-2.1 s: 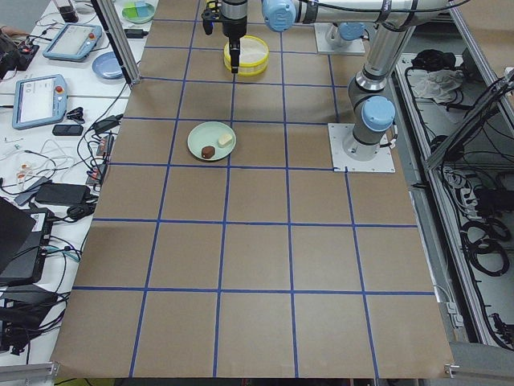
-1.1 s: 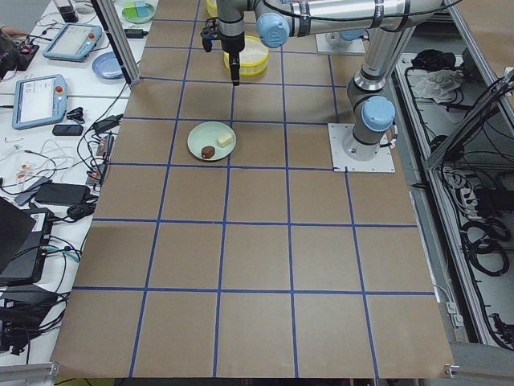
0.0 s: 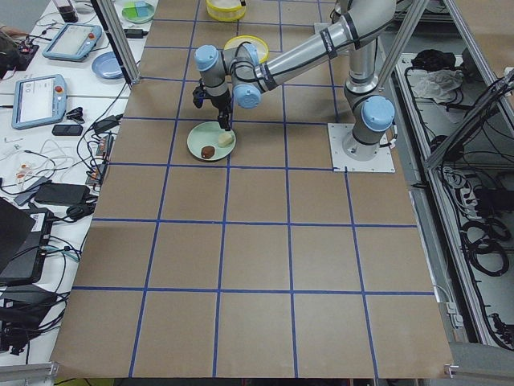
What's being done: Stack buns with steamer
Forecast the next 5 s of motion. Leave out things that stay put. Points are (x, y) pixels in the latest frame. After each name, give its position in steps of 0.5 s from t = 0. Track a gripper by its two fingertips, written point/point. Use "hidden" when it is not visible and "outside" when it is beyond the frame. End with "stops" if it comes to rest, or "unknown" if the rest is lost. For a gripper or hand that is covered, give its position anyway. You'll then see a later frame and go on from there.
pale yellow bun: (225, 139) (225, 139) (225, 139) (224, 137) (222, 131) (220, 126) (218, 122) hidden hidden hidden hidden
yellow steamer basket: (226, 7) (226, 7) (226, 7) (227, 6) (230, 4) (232, 1) (234, 0) hidden hidden hidden hidden
robot's left gripper: (229, 130)/(231, 113) (226, 141)/(226, 124) (222, 143)/(222, 127) (225, 146)/(224, 129) (226, 146)/(224, 131) (223, 138)/(223, 135) (217, 101)/(216, 98) (231, 57)/(230, 55) (245, 49)/(245, 48) (250, 57)/(249, 51) (250, 59)/(246, 43)
robot's right gripper: (246, 7)/outside (233, 2)/outside outside outside outside outside outside outside outside outside (251, 1)/(251, 0)

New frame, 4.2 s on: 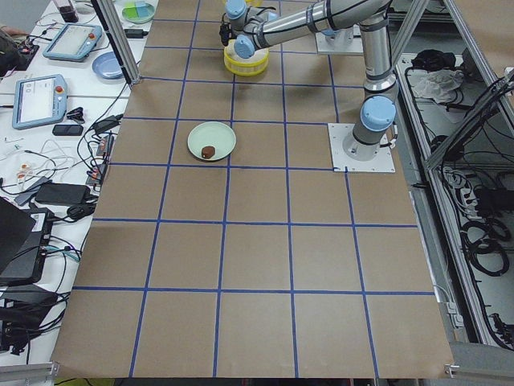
brown bun: (208, 151) (208, 151) (208, 151) (208, 151) (208, 151) (208, 151) (208, 151) (207, 152) (206, 152) (204, 151) (201, 133)
robot's left gripper: (249, 53)/(248, 52) (251, 59)/(248, 47) (249, 59)/(245, 42) (228, 74)/(227, 58) (214, 112)/(214, 96) (217, 134)/(217, 117) (218, 140)/(217, 123) (219, 152)/(217, 135) (217, 159)/(216, 145) (216, 153)/(216, 153) (212, 146)/(212, 146)
robot's right gripper: outside outside (252, 5)/(252, 4) (250, 16)/(250, 16) (245, 29)/(245, 28) (246, 32)/(245, 31) (246, 33)/(246, 32) (246, 34)/(246, 33) (245, 34)/(244, 33) (243, 34)/(243, 32) (237, 16)/(236, 7)

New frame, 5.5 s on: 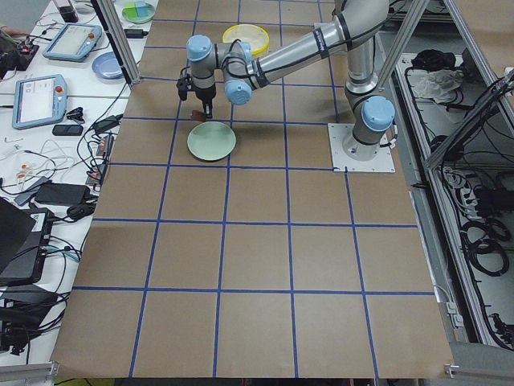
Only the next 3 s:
brown bun: (198, 116) (216, 84) (233, 51) (243, 39) (245, 46) stops
robot's left gripper: (210, 117)/(210, 117) (224, 68)/(224, 68) (241, 43)/(241, 42) (254, 36)/(254, 35) (244, 44)/(240, 30) (228, 67)/(225, 51) (221, 84)/(219, 67)

